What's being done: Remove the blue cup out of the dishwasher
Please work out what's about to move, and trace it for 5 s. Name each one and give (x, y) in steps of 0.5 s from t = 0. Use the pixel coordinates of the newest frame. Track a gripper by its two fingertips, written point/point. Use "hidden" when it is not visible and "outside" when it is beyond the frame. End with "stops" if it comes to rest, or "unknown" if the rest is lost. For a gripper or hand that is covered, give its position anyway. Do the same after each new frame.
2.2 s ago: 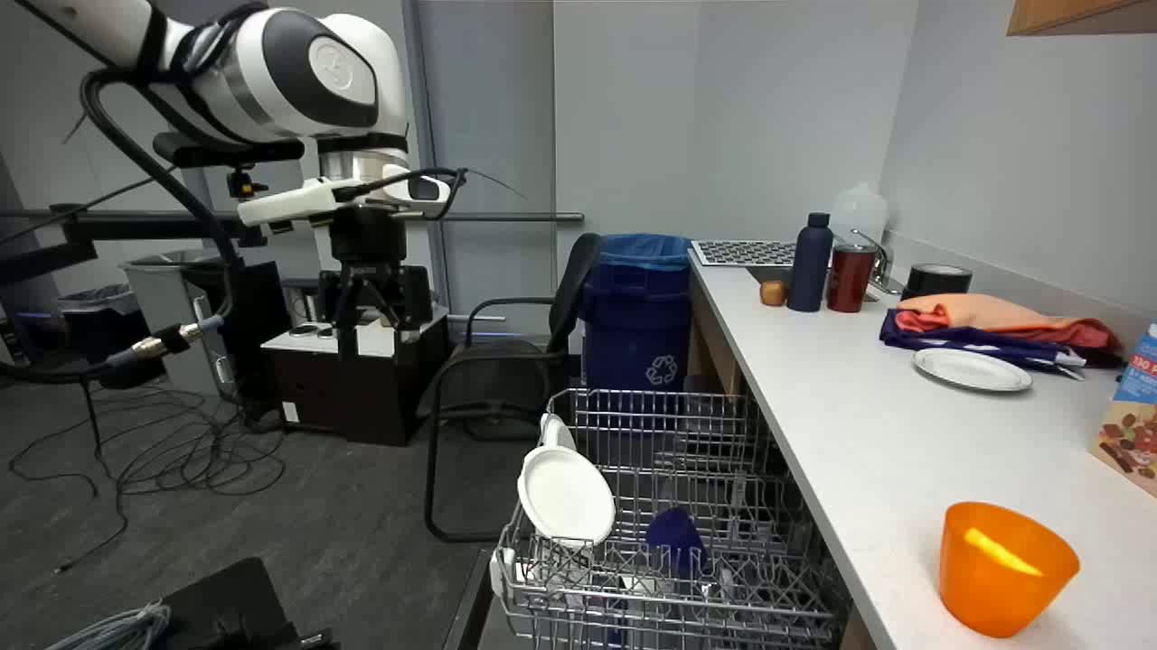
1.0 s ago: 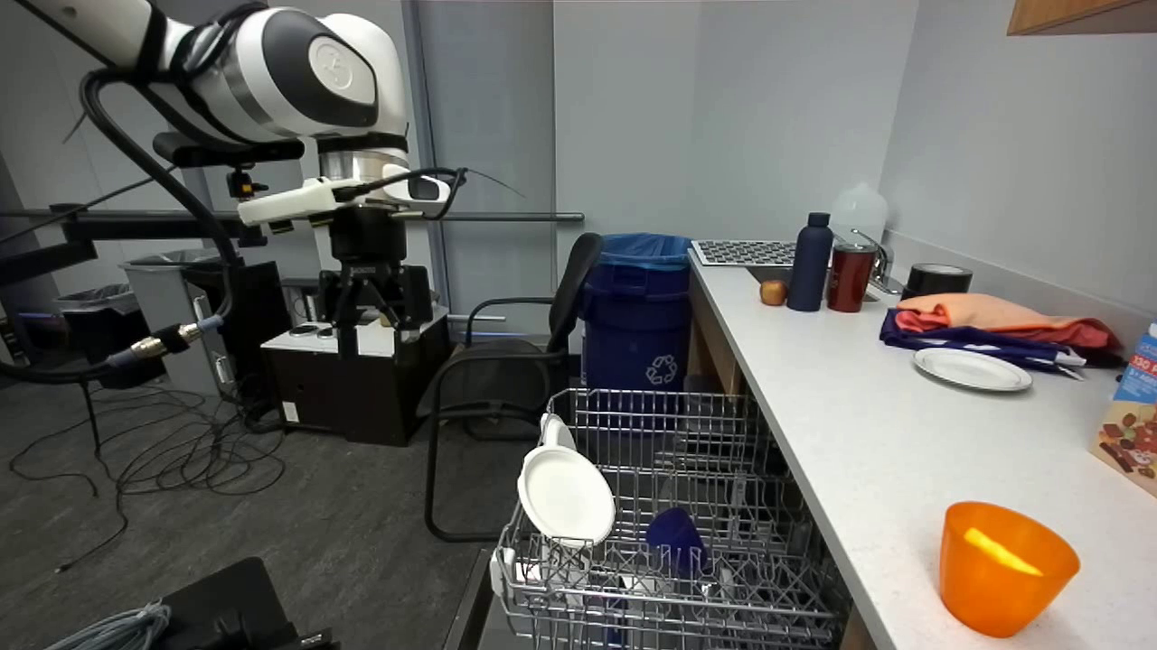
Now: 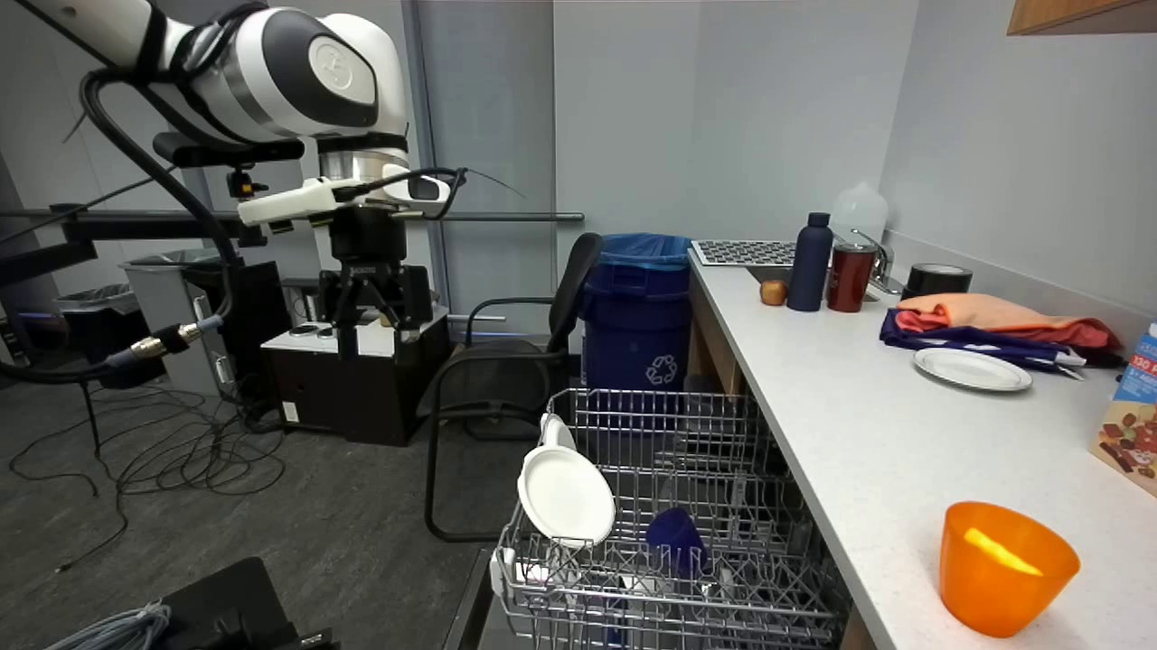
gripper: (407, 361)/(355, 358) (407, 361)/(355, 358) (422, 366)/(371, 361) (487, 361)/(438, 355) (540, 364)/(496, 358) (547, 365)/(504, 359) (550, 367)/(508, 361) (584, 378)/(545, 373) (634, 410)/(596, 404) (650, 418)/(613, 412) (650, 418)/(613, 412)

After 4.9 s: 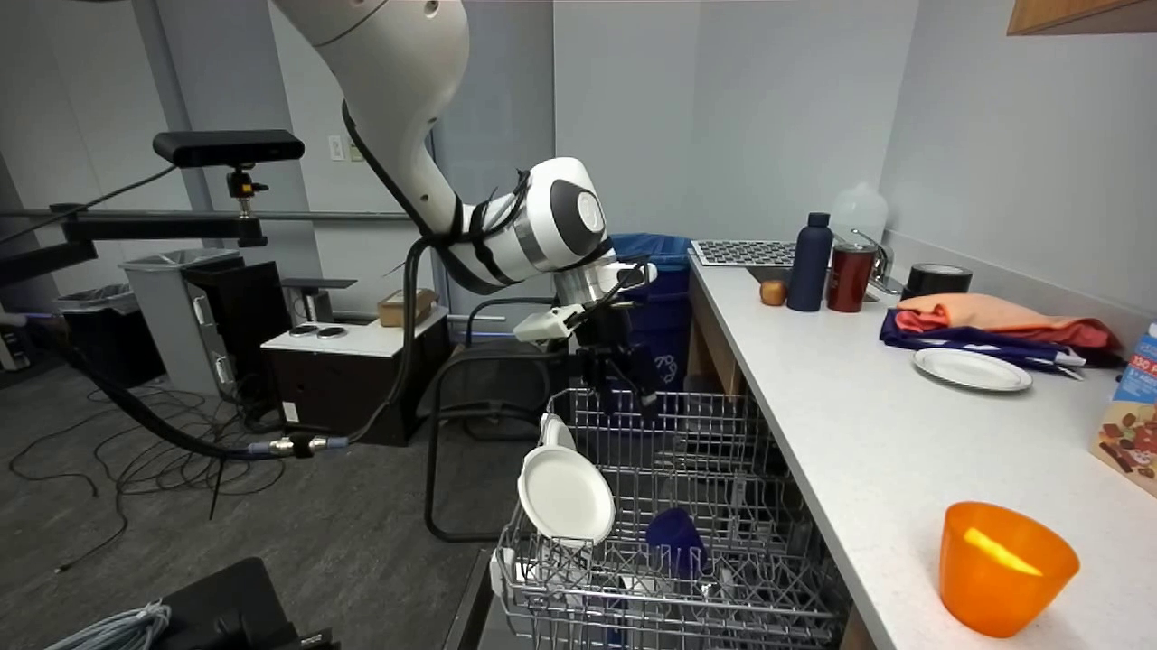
blue cup: (676, 542) (676, 542) (676, 542) (676, 542) (676, 542) (676, 542) (678, 543) (683, 549) (692, 551) (693, 545) (696, 518)
gripper: (650, 418)/(613, 412) (650, 420)/(613, 414) (661, 460)/(624, 452) (684, 502)/(647, 492) (692, 518)/(655, 509) (706, 528)/(671, 521) (719, 543)/(687, 536) (710, 543)/(698, 540) (705, 547)/(703, 546) (705, 543)/(703, 542) (709, 516)/(706, 515)

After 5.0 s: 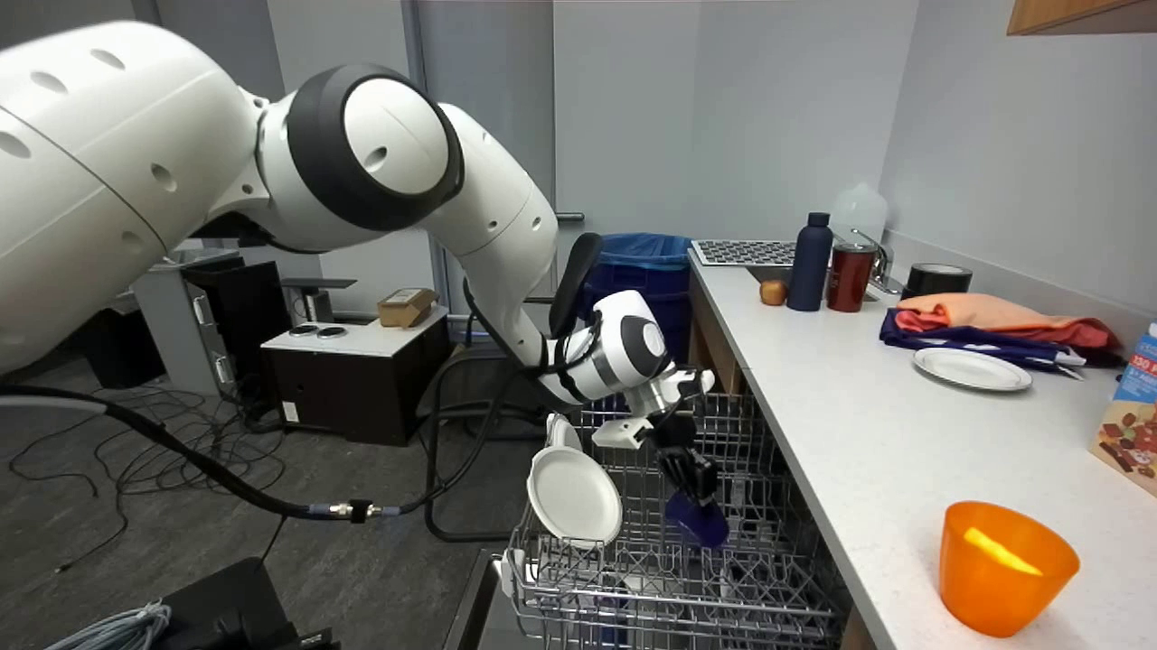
blue cup: (696, 518) (684, 476) (680, 436) (680, 397) (720, 374) (770, 369) (796, 386) (817, 402) (829, 417) (842, 428) (858, 434)
gripper: (709, 516)/(706, 515) (697, 473)/(694, 472) (683, 437)/(681, 436) (691, 397)/(688, 396) (737, 363)/(733, 363) (794, 368)/(790, 367) (811, 390)/(809, 388) (826, 415)/(824, 412) (836, 430)/(834, 428) (857, 440)/(855, 437) (878, 483)/(864, 464)

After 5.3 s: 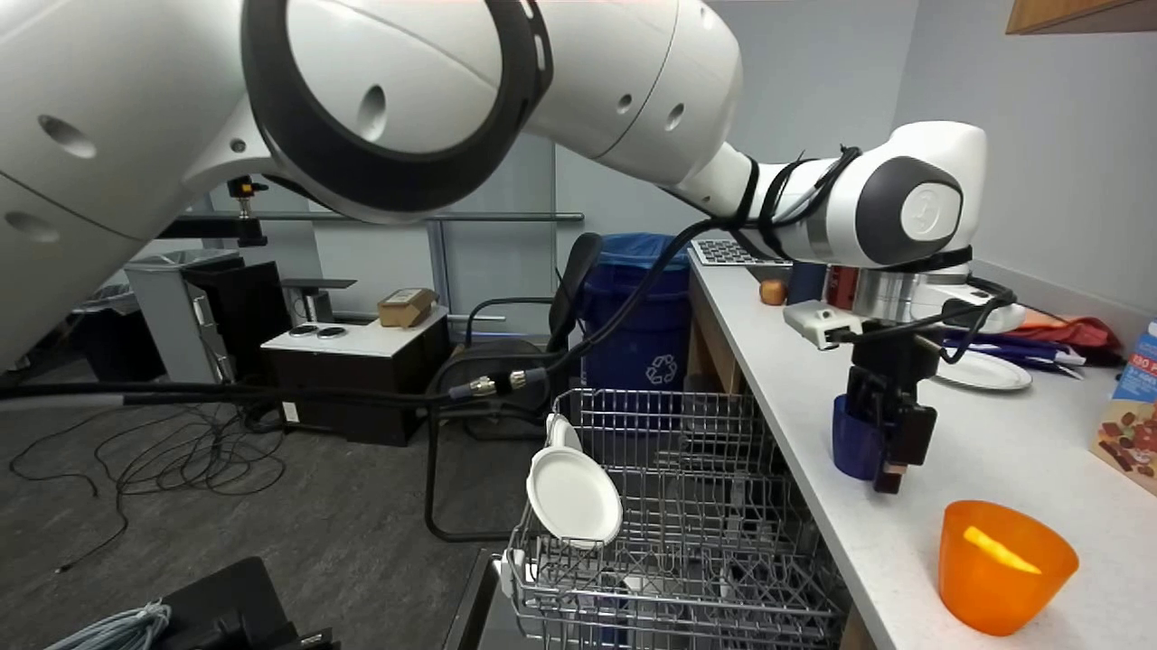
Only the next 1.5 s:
gripper: (886, 493)/(862, 463) (900, 448)/(864, 416) (886, 405)/(851, 376) (877, 381)/(843, 352)

